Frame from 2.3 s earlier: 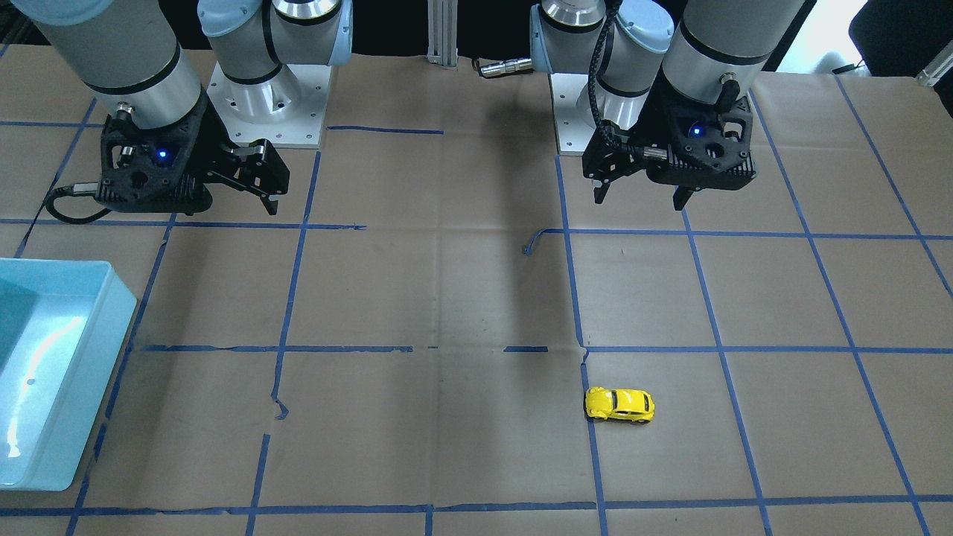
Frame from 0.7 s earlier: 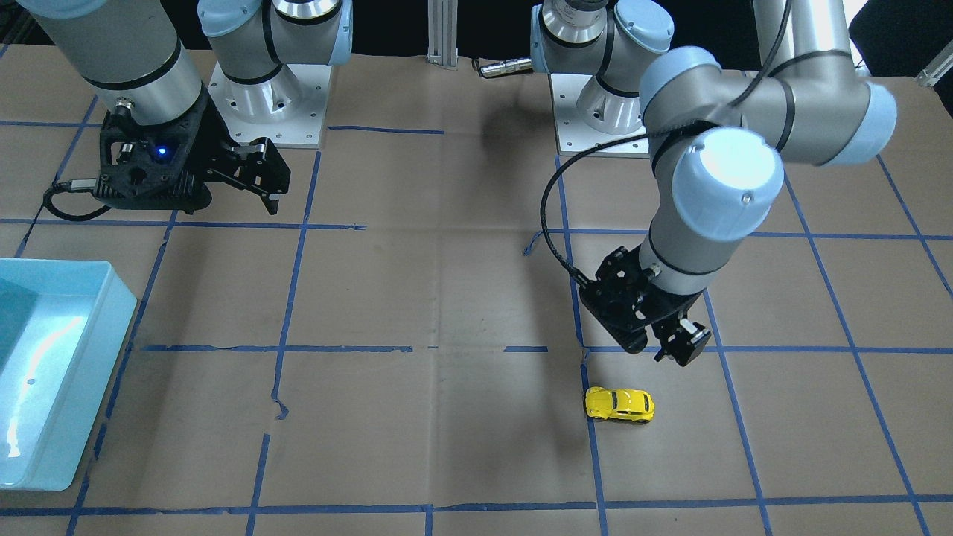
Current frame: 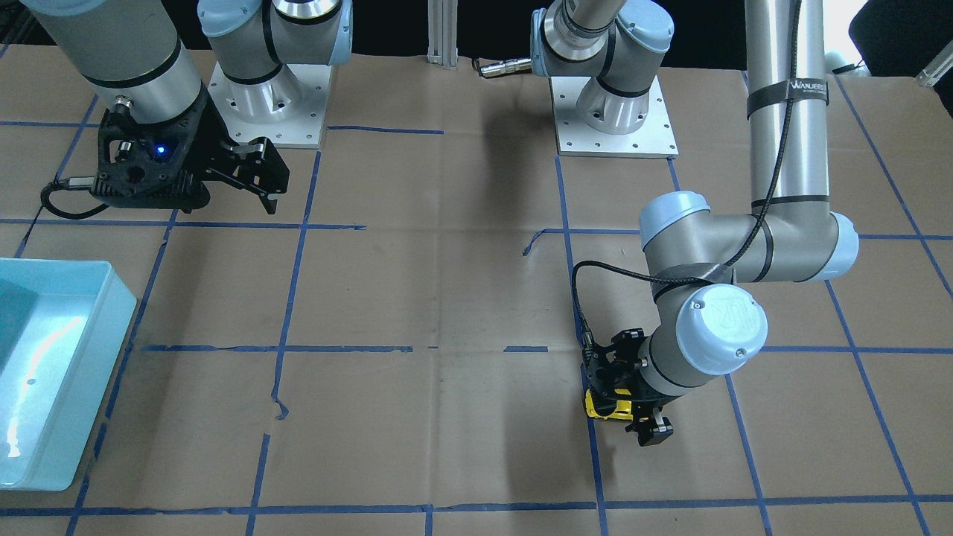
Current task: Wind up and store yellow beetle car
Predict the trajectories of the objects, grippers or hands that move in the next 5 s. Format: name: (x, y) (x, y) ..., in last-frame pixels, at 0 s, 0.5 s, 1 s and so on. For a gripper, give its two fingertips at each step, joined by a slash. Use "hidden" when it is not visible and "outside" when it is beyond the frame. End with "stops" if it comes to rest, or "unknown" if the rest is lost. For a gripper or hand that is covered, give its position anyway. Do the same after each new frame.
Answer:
yellow toy beetle car: (619, 405) (619, 405) (619, 405) (619, 405) (617, 406) (615, 406) (619, 408) (623, 409) (628, 410) (636, 411) (644, 412)
robot's left gripper: (630, 425)/(614, 368) (623, 431)/(613, 376) (622, 429)/(614, 382) (620, 419)/(616, 394) (613, 418)/(611, 392) (610, 419)/(609, 393) (612, 419)/(611, 394) (617, 420)/(615, 395) (624, 423)/(622, 398) (634, 423)/(631, 398) (641, 425)/(638, 400)

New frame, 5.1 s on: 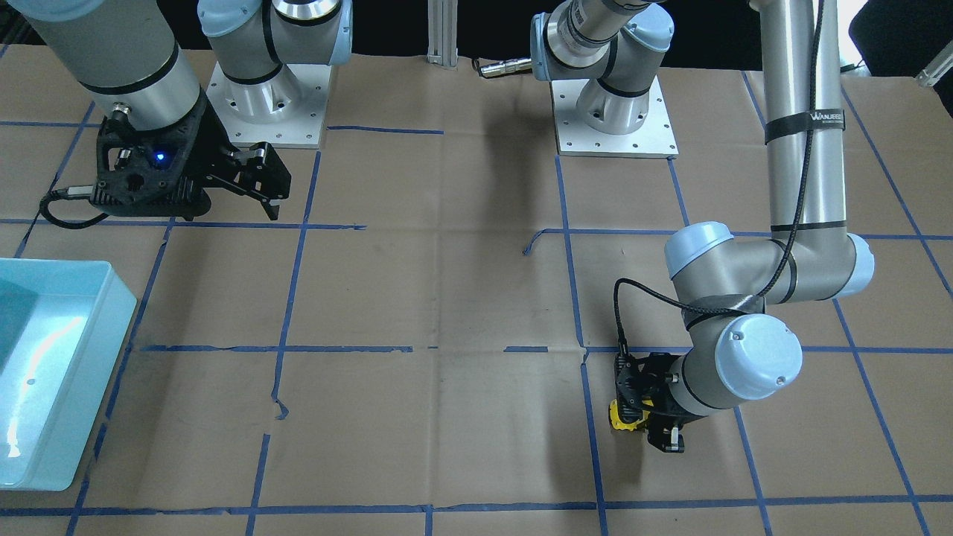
yellow toy beetle car: (645, 412) (654, 413) (662, 414) (664, 414) (666, 414) (571, 414) (477, 414) (382, 414) (230, 421) (172, 424) (140, 426)
robot's left gripper: (641, 425)/(639, 400) (651, 426)/(648, 401) (660, 426)/(656, 401) (661, 425)/(658, 401) (666, 424)/(663, 400) (668, 429)/(663, 394) (667, 403)/(645, 343) (663, 319)/(601, 276) (672, 244)/(596, 226) (672, 231)/(596, 218) (672, 228)/(596, 215)
robot's right gripper: (274, 213)/(197, 214) (272, 212)/(196, 213) (270, 209)/(193, 209) (269, 208)/(192, 208) (270, 207)/(192, 208) (270, 207)/(193, 208) (270, 208)/(193, 208) (270, 210)/(193, 211) (270, 210)/(193, 211) (271, 212)/(194, 217) (260, 222)/(183, 243)

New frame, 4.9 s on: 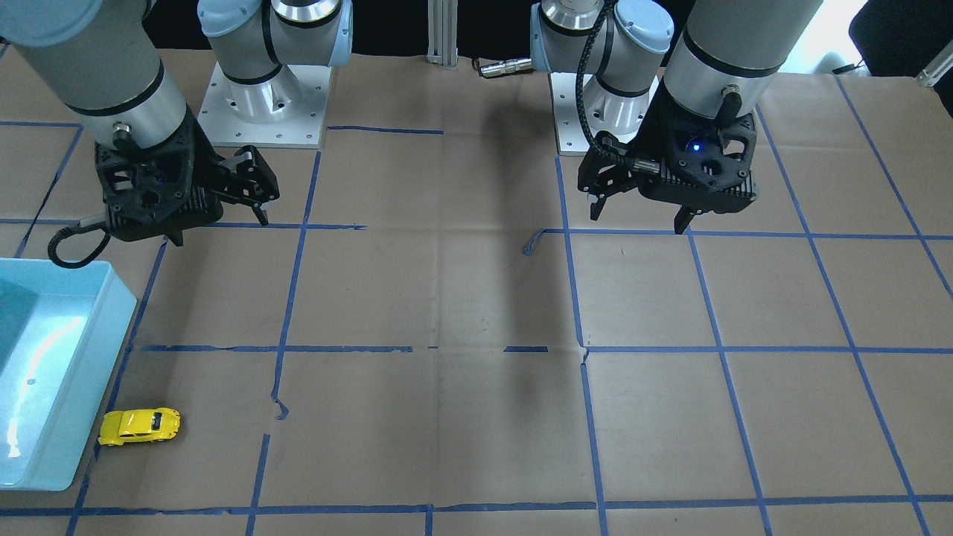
robot's right gripper: (263, 219)/(186, 237) (227, 233)/(157, 272) (157, 255)/(91, 306) (132, 301)/(83, 361) (144, 309)/(119, 372) (149, 347)/(130, 408) (147, 370)/(133, 430) (138, 377)/(128, 436) (142, 386)/(132, 445) (144, 394)/(132, 445) (139, 401)/(129, 429)

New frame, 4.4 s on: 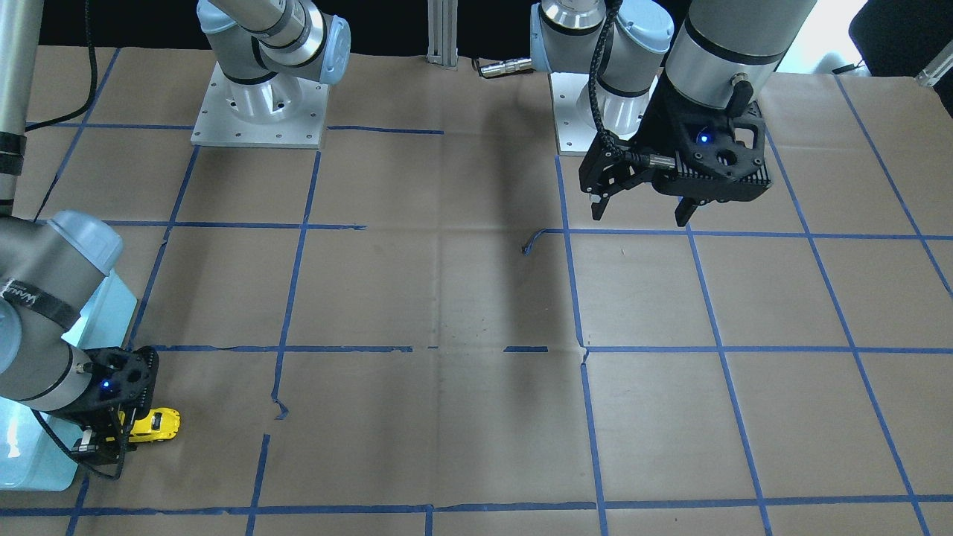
yellow toy beetle car: (140, 426) (131, 415) (122, 404) (90, 387) (22, 376) hidden hidden hidden hidden (49, 354) (49, 354)
robot's right gripper: (144, 391)/(133, 447) (140, 404)/(131, 433) (133, 389)/(118, 418) (101, 367)/(78, 398) (36, 351)/outside outside outside (3, 366)/outside (37, 360)/(9, 357) (36, 358)/outside (2, 361)/outside

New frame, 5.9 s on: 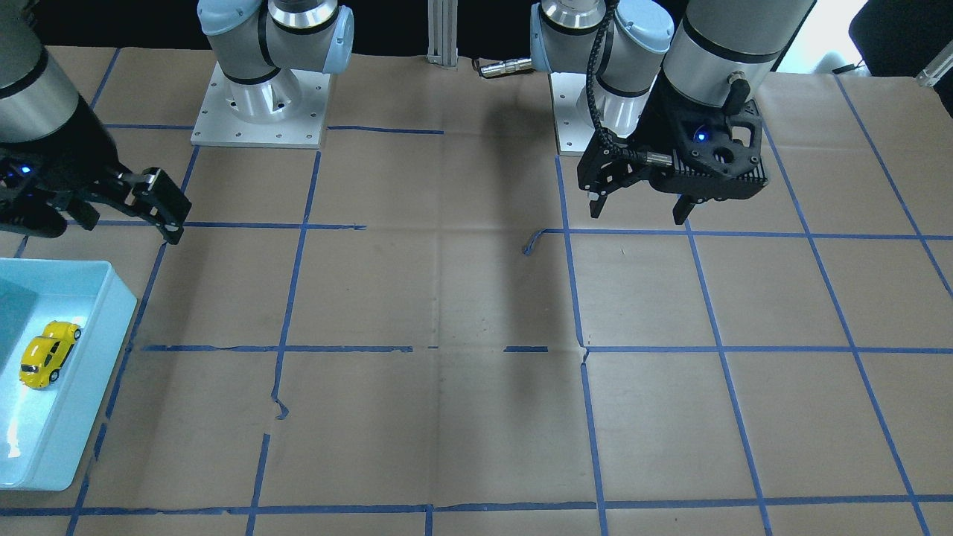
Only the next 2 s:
robot's right gripper: (173, 238)/(95, 226) (214, 215)/(139, 205) (241, 211)/(167, 204) (240, 217)/(166, 210) (239, 223)/(165, 216)

